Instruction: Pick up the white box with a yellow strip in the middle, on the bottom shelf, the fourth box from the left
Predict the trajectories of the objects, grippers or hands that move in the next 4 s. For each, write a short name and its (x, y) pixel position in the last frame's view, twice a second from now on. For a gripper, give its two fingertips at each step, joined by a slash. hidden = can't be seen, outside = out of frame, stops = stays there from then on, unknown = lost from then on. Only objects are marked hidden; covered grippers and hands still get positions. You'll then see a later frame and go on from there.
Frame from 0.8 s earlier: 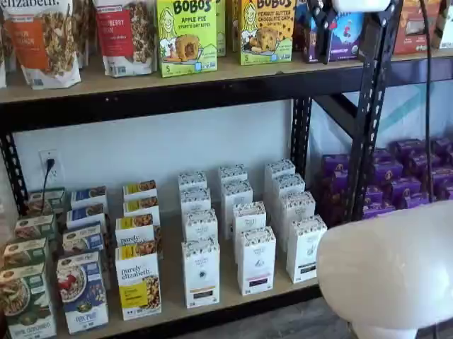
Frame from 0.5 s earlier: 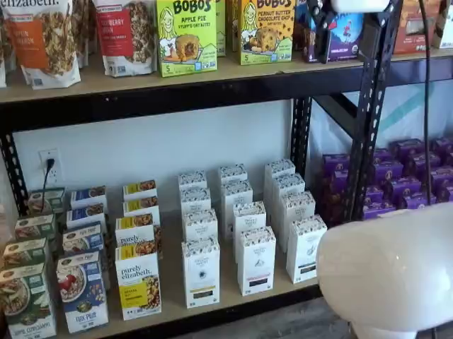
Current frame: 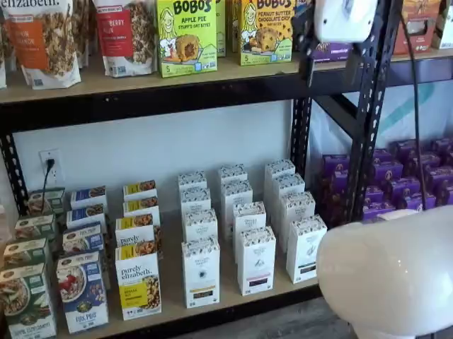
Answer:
gripper: (306, 81)/(347, 81) (285, 125)/(324, 121) (269, 150)/(306, 145) (252, 176)/(287, 171) (235, 198)/(268, 192) (225, 212)/(257, 205) (217, 224)/(248, 217) (213, 231)/(242, 225) (209, 239)/(238, 231)

